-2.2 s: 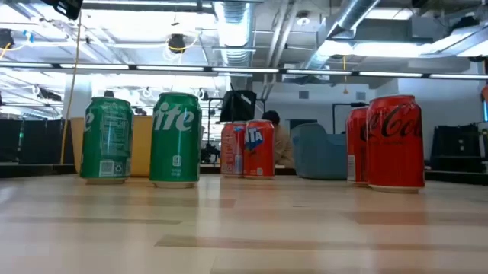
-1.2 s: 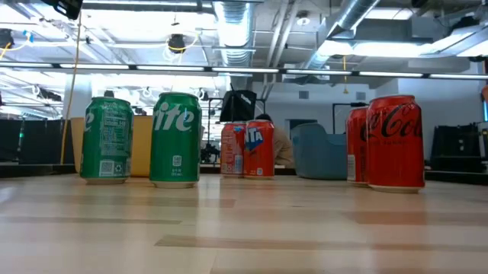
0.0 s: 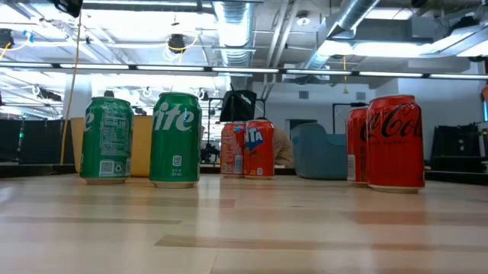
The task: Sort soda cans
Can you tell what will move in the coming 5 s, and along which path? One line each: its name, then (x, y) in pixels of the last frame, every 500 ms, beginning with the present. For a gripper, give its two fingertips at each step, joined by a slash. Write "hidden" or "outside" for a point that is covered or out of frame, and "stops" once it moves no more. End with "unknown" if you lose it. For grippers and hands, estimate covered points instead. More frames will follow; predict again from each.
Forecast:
robot's left gripper: outside (96, 24)/(96, 24) (110, 48)/(110, 48) (121, 57)/(121, 57) (126, 64)/(126, 64) (131, 70)/(131, 70) (134, 73)/(134, 73) (133, 67)/(133, 67) (135, 59)/(135, 59) (148, 50)/(147, 45) (173, 37)/(169, 26)
robot's right gripper: outside outside (407, 14)/(401, 18) outside/(405, 1) (370, 40)/(369, 44) (363, 59)/(363, 61) (375, 39)/(374, 41) (377, 43)/(376, 45) (372, 38)/(370, 41) (353, 29)/(351, 33) (335, 31)/(332, 40)

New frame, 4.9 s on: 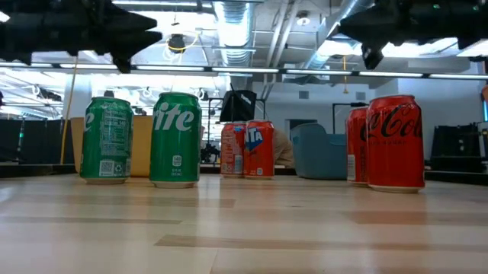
robot's left gripper: (165, 36)/(160, 25) (184, 44)/(181, 33) (186, 59)/(186, 50) (184, 65)/(183, 59) (190, 68)/(191, 65) (188, 79)/(188, 77) (188, 82)/(187, 80) (188, 81)/(188, 79) (187, 86)/(187, 84) stops
robot's right gripper: (340, 24)/(337, 31) (330, 49)/(332, 70) (344, 79)/(355, 94) (331, 76)/(340, 96) (296, 90)/(302, 105) (295, 67)/(303, 79) (332, 80)/(348, 89) (333, 80)/(345, 88) (315, 76)/(325, 86) (320, 82)/(328, 89) (312, 79)/(316, 85)

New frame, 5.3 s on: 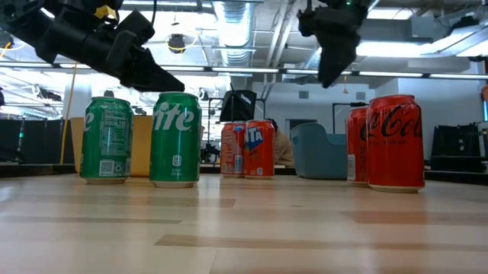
red Coca-Cola can: (368, 147) (368, 147) (368, 147) (368, 147) (368, 147) (368, 147) (368, 147) (368, 147) (365, 147) (355, 147) (355, 147)
robot's left gripper: (185, 91)/(185, 89) (183, 95)/(182, 92) (187, 80)/(187, 76) (168, 80)/(166, 75) (164, 91)/(163, 87) (174, 68)/(173, 63) (170, 78)/(169, 74) (171, 82)/(170, 77) (173, 84)/(174, 81) (171, 91)/(173, 88) (171, 95)/(174, 93)
robot's right gripper: (320, 82)/(326, 88) (345, 85)/(347, 85) (281, 34)/(286, 42) (300, 12)/(304, 23) (366, 22)/(370, 26) (353, 12)/(356, 31) (324, 35)/(328, 49) (345, 100)/(354, 108) (358, 116)/(365, 124) (337, 86)/(342, 99) (325, 80)/(326, 93)

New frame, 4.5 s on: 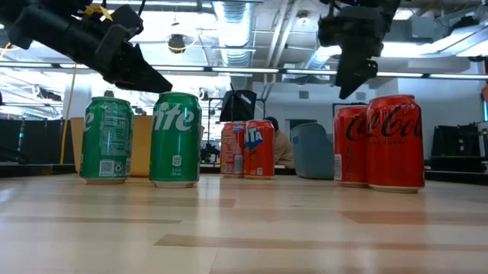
red Coca-Cola can: (355, 147) (355, 147) (355, 147) (355, 147) (356, 147) (357, 148) (355, 148) (350, 147) (334, 127) (313, 97) (322, 97)
robot's left gripper: (171, 91)/(173, 88) (171, 95)/(174, 93) (171, 95)/(175, 92) (172, 94)/(177, 91) (169, 99)/(173, 97) (169, 99)/(173, 97) (169, 99)/(173, 97) (169, 99)/(173, 98) (166, 104)/(170, 102) stops
robot's right gripper: (337, 86)/(342, 99) (325, 80)/(326, 93) (331, 94)/(330, 102) (348, 118)/(350, 123) (354, 128)/(357, 131) (352, 127)/(355, 131) (348, 135)/(351, 138) (346, 136)/(350, 138) (329, 102)/(334, 109) (309, 78)/(317, 86) (307, 66)/(316, 74)

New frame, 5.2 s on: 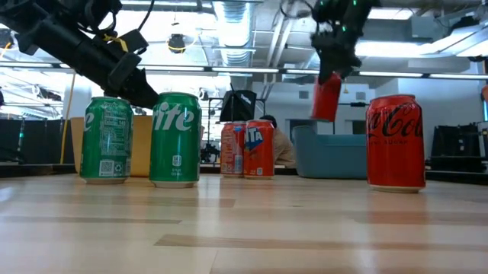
red Coca-Cola can: (326, 97) (325, 125) (323, 149) stops
red Coca-Cola can: (395, 144) (395, 144) (395, 144) (395, 144) (395, 144) (395, 144) (395, 144) (393, 143) (392, 143) (392, 143) (383, 136)
robot's left gripper: (163, 109)/(168, 108) (165, 107)/(169, 107) (164, 108)/(169, 107) (164, 109)/(168, 108) (162, 110)/(167, 110) (165, 112)/(168, 108) (166, 110)/(170, 105) (167, 109)/(171, 103) (171, 103)/(174, 97) stops
robot's right gripper: (318, 83)/(330, 88) (314, 118)/(327, 123) (313, 138)/(327, 141) (315, 122)/(331, 127) (334, 72)/(348, 84) (344, 56)/(347, 68) (413, 89)/(395, 97) (392, 81)/(377, 103) (391, 117)/(377, 130) (388, 130)/(374, 141) (388, 137)/(376, 145)

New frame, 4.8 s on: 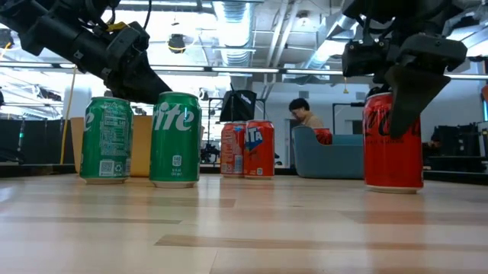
red Coca-Cola can: (392, 143) (369, 126) (346, 109) (323, 94) (330, 105) (332, 118) (327, 133) (324, 147) stops
robot's left gripper: (171, 103)/(174, 96) (171, 103)/(174, 95) (171, 102)/(175, 95) (170, 104)/(173, 96) (169, 105)/(172, 98) (169, 105)/(173, 97) (169, 105)/(172, 98) (169, 105)/(171, 100) (169, 96)/(170, 93) (141, 91)/(140, 89) (122, 93)/(113, 86)
robot's right gripper: (390, 137)/(376, 146) (385, 136)/(373, 144) (342, 100)/(339, 110) (314, 86)/(324, 93) (321, 96)/(335, 100) (318, 105)/(332, 110) (313, 133)/(327, 134) (308, 126)/(325, 129) (307, 96)/(324, 104) (299, 46)/(309, 69) (293, 12)/(296, 49)

